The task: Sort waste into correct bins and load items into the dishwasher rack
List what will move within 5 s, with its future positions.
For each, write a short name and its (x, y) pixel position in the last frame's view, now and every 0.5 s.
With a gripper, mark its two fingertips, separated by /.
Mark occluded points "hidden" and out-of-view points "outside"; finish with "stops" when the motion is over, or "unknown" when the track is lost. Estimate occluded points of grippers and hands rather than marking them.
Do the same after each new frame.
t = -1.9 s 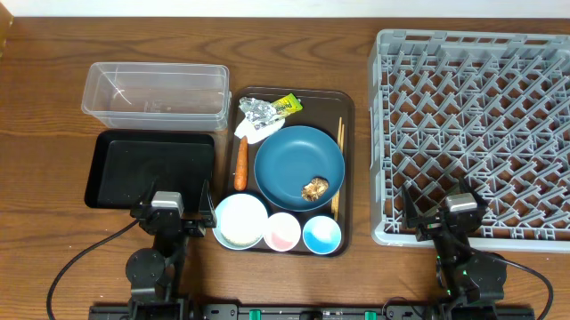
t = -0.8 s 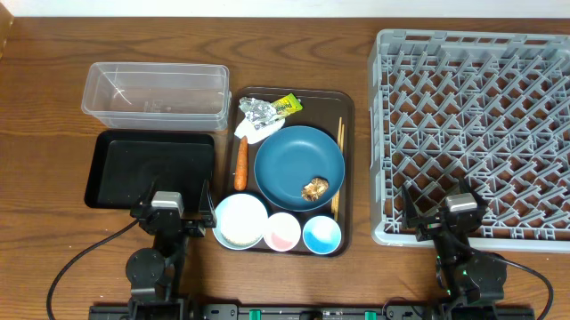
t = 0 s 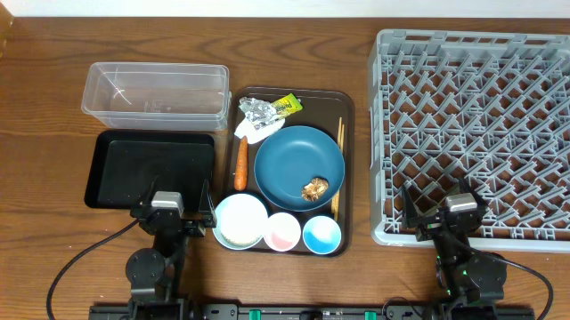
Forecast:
pink cup: (281, 231) (281, 231) (281, 231) (281, 231) (281, 231) (281, 231) (281, 231) (282, 224) (287, 189) (292, 154) (290, 159)
robot's left gripper: (158, 181)/(204, 181) (169, 178)/(215, 184) (174, 170)/(222, 183) (185, 146)/(231, 150) (227, 196)/(268, 203) (258, 228)/(279, 236) (263, 225)/(273, 229) (267, 227)/(268, 227) (265, 178)/(266, 178) (282, 149)/(283, 150) (284, 156)/(284, 156)
robot's right gripper: (405, 186)/(454, 177) (400, 187)/(449, 176) (405, 184)/(456, 168) (394, 144)/(440, 135) (374, 144)/(411, 139) (380, 143)/(418, 143) (380, 142)/(419, 143) (380, 142)/(418, 143) (376, 140)/(407, 138) (334, 169)/(338, 139) (298, 181)/(301, 148)

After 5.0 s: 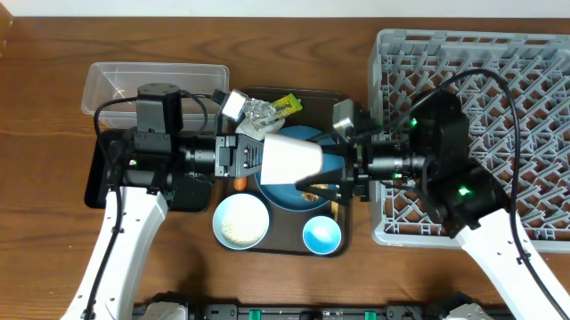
pink cup: (290, 159) (306, 154) (473, 135) (478, 150) (483, 166) (476, 167) stops
light blue cup: (322, 235) (322, 235) (322, 235) (322, 235) (322, 235) (322, 235) (322, 235) (322, 235) (319, 237) (316, 239) (319, 219)
robot's left gripper: (284, 156)/(284, 156) (280, 147)/(286, 150) (275, 141)/(288, 141) (274, 141)/(287, 141) (274, 141)/(287, 141) (274, 141)/(288, 142) (279, 183)/(308, 190) (289, 213)/(310, 224) (283, 225)/(301, 234) (292, 228)/(305, 236) (301, 228)/(302, 229)
robot's right gripper: (298, 181)/(301, 148) (315, 168)/(322, 149) (472, 148)/(490, 159) (496, 169)/(512, 185) (478, 169)/(493, 185) (474, 149)/(507, 181) (475, 139)/(507, 162) (474, 139)/(506, 162) (473, 139)/(506, 163) (473, 140)/(505, 164) (468, 142)/(499, 162)

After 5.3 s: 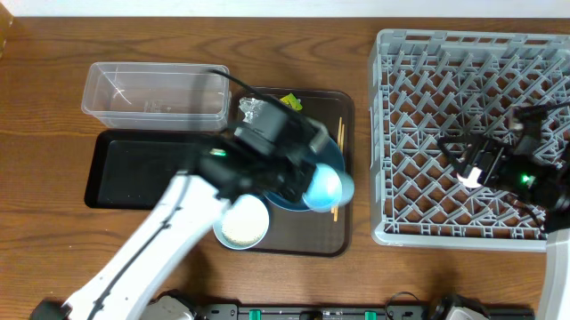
light blue cup: (326, 188) (319, 159) (314, 142) (320, 136) (410, 143) (550, 162) hidden (530, 192) stops
robot's left gripper: (306, 174)/(307, 174) (294, 136)/(294, 136) (297, 140)/(297, 141) (296, 137)/(299, 140) (277, 126)/(290, 129) (276, 125)/(290, 129) (275, 128)/(290, 130) (270, 129)/(289, 130) (241, 159)/(284, 165) (249, 169)/(267, 171) (264, 172)/(265, 172)
robot's right gripper: (435, 142)/(459, 148) (359, 169)/(371, 135) (326, 171)/(332, 126) (315, 170)/(318, 141) (406, 131)/(424, 126) (542, 167)/(563, 188) (535, 182)/(553, 204) (517, 160)/(546, 199) (481, 121)/(517, 143) (474, 126)/(509, 148) (475, 128)/(511, 151)

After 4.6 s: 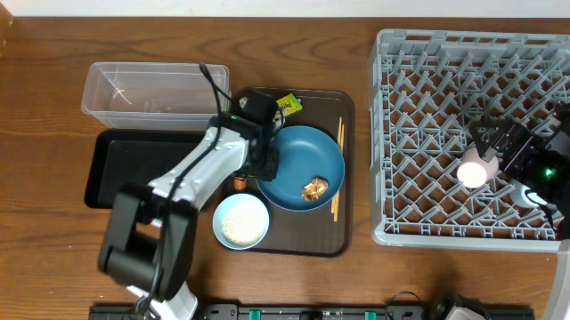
dark blue plate: (299, 168) (303, 178) (236, 156) (141, 148) (135, 156) (133, 153) (190, 134) (271, 132) (360, 134) (481, 91) (560, 67)
brown food scrap: (314, 188) (315, 200) (258, 174) hidden hidden (190, 188) (193, 189) (196, 189) hidden hidden hidden
robot's left gripper: (253, 171)/(266, 173) (261, 176)/(263, 176) (186, 162)/(187, 162) (102, 170)/(103, 169) (109, 162)/(110, 162) (108, 154)/(109, 154) (127, 158)/(128, 158) (235, 129)/(236, 129) (267, 132)/(291, 137) (256, 129)/(304, 140) (254, 134)/(302, 145)
robot's right gripper: (474, 126)/(510, 148) (475, 128)/(511, 152) (475, 128)/(511, 151) (476, 126)/(512, 149) (476, 126)/(512, 149) (476, 126)/(512, 149) (464, 129)/(496, 145) (377, 137)/(405, 124) (371, 127)/(371, 127) (559, 103)/(559, 103) outside

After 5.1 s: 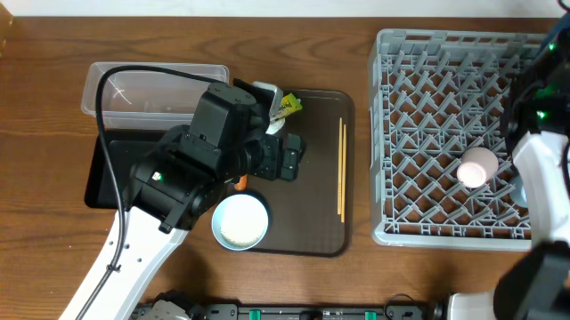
dark blue plate: (568, 64) (566, 100) (544, 98) (520, 100) (509, 108) (499, 108) (489, 108) stops
light blue bowl: (240, 221) (240, 221) (240, 221) (240, 221) (240, 221) (240, 221) (240, 221) (240, 221) (240, 221) (239, 220) (227, 199)
robot's left gripper: (254, 134)/(302, 145) (254, 134)/(302, 145) (253, 138)/(301, 149) (251, 144)/(299, 154) (249, 148)/(297, 158) (249, 149)/(297, 159) (215, 168)/(263, 175) (242, 222)/(263, 228) (254, 231)/(267, 236) (257, 237)/(258, 237) (268, 205)/(269, 205)
robot's right gripper: outside outside (528, 64)/(565, 37) (505, 56)/(544, 37) (488, 75)/(528, 60) (453, 68)/(504, 69) (407, 103)/(454, 110) (401, 116)/(447, 124) stops

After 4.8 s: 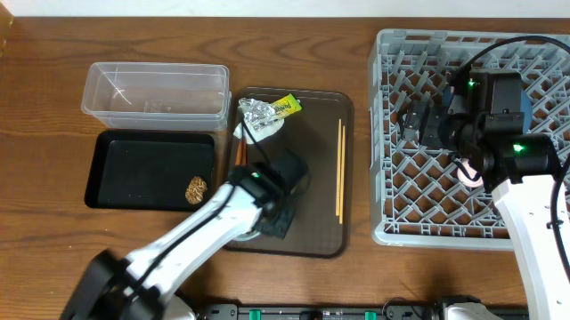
light blue bowl: (240, 212) (212, 184) (183, 155) (174, 148) (173, 149) (175, 156) (180, 160) (170, 161) (157, 159) (155, 160) (140, 160)
robot's left gripper: (269, 220)/(270, 221) (238, 174)/(239, 174) (188, 145)/(188, 145) (186, 143)/(186, 143) (181, 148)/(181, 148) (182, 154)/(182, 154) (182, 157)/(183, 157) (169, 156)/(170, 156) (152, 152)/(152, 152) (154, 154)/(154, 154) (133, 148)/(133, 148)

